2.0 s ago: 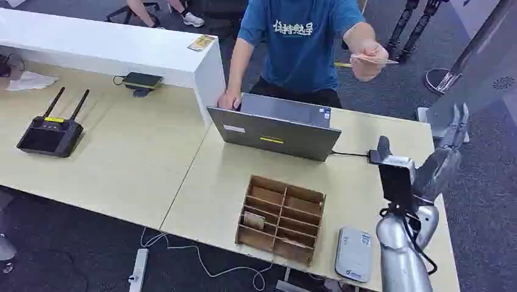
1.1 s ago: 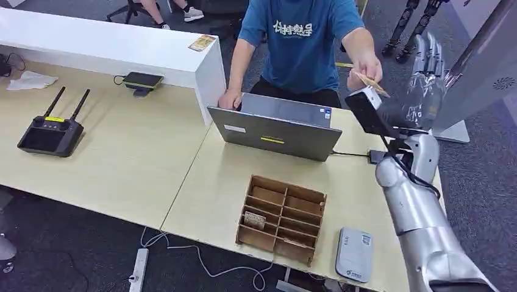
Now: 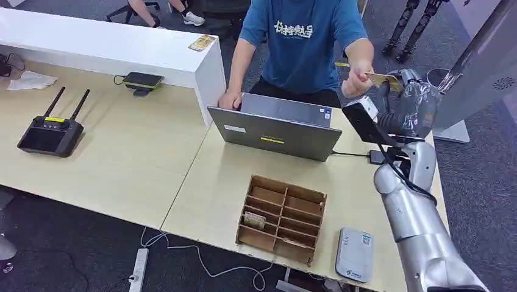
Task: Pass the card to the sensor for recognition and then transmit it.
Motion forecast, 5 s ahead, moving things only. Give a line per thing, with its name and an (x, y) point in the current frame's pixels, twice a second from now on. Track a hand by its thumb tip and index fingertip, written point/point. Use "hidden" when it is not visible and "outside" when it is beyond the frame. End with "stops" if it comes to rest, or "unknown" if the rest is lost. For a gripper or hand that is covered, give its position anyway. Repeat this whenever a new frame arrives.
gold printed card: (384, 81) (372, 103) (383, 145) (381, 195) (372, 224) (373, 239) (369, 243) (362, 245) (355, 247) (356, 242) (353, 235)
robot hand: (386, 82)/(391, 75) (377, 104)/(386, 96) (387, 148)/(395, 140) (385, 198)/(391, 189) (376, 227)/(381, 219) (377, 242)/(382, 234) (372, 246)/(378, 237) (366, 247)/(372, 238) (360, 249)/(366, 239) (357, 246)/(361, 236) (355, 239)/(359, 229)
human hand on the right: (359, 75)/(368, 81) (339, 117)/(344, 124) (334, 125)/(338, 131) stops

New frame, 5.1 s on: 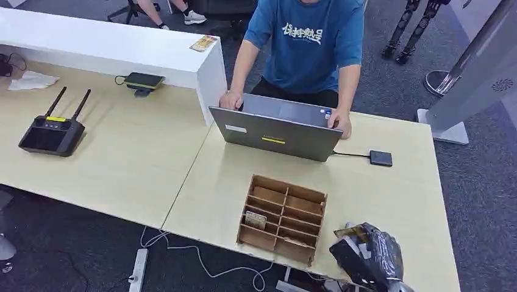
gold printed card: (351, 234) (365, 187) (377, 126) (382, 69) (378, 56) (378, 61) (281, 50) (203, 41) stops
robot hand: (355, 238)/(359, 227) (368, 190)/(373, 180) (379, 129)/(388, 119) (385, 72)/(393, 59) (382, 60)/(389, 48) (381, 76)/(396, 44) (367, 90)/(392, 42) (356, 101)/(389, 40) (357, 103)/(392, 41) (361, 131)/(407, 74) (383, 211)/(446, 182)
human hand on the right: (330, 125)/(335, 131) (332, 125)/(337, 130) (348, 87)/(356, 94) (363, 65)/(375, 69) (365, 56)/(378, 56) (366, 56)/(380, 59) (278, 50)/(282, 49) (224, 36)/(220, 32) (287, 2)/(294, 0) (298, 2)/(305, 0) (297, 2)/(304, 0)

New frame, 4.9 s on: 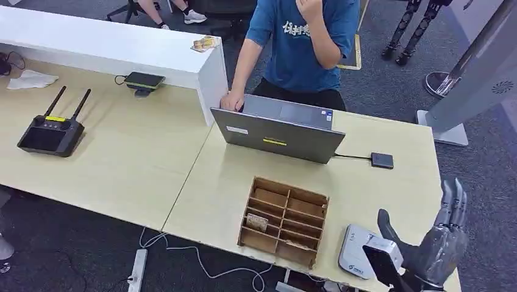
robot hand: (382, 211)/(445, 181) (385, 212)/(451, 183) (372, 229)/(429, 200) (345, 248)/(388, 213) (326, 259)/(359, 220) (314, 264)/(338, 224) (304, 269)/(320, 226) (303, 267)/(319, 224) (301, 267)/(312, 223) (299, 272)/(310, 227) (295, 275)/(304, 230)
human hand on the right: (297, 2)/(305, 0) (295, 2)/(302, 0) (305, 17)/(302, 21) (332, 98)/(336, 103) (342, 130)/(348, 136) stops

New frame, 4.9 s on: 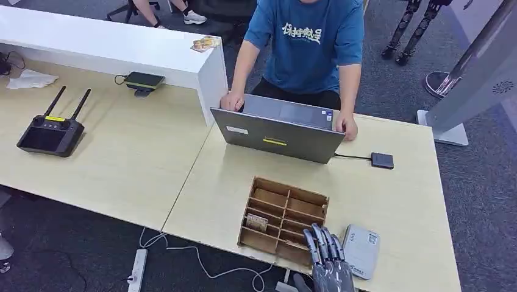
robot hand: (296, 275)/(306, 230) (292, 273)/(295, 230) (299, 274)/(299, 228) (302, 273)/(304, 226) (303, 271)/(307, 224) (301, 267)/(298, 221) (300, 268)/(300, 221) (303, 268)/(302, 219) (301, 264)/(299, 217) (298, 257)/(297, 221) (295, 249)/(295, 227)
human hand on the right: (339, 129)/(345, 136) (339, 129)/(345, 136) (339, 129)/(345, 136) (339, 129)/(345, 136) (339, 129)/(345, 136) (339, 129)/(345, 136) (339, 129)/(345, 136) (338, 129)/(344, 136) (338, 129)/(344, 136) (347, 135)/(357, 140) (358, 142)/(372, 144)

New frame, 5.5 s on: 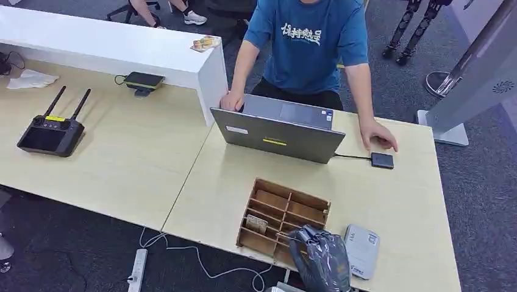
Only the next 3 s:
gold printed card: (293, 240) (301, 207) (314, 174) (325, 106) (340, 56) (347, 53) (346, 59)
robot hand: (292, 241)/(293, 233) (311, 210)/(310, 202) (327, 180)/(326, 171) (338, 110)/(337, 101) (346, 59)/(344, 47) (349, 57)/(351, 44) (348, 63)/(350, 50)
human hand on the right: (368, 149)/(388, 148) (370, 152)/(391, 152) (370, 153)/(393, 154) (372, 152)/(393, 156) (340, 79)/(351, 87) (337, 57)/(341, 73) (336, 57)/(341, 73)

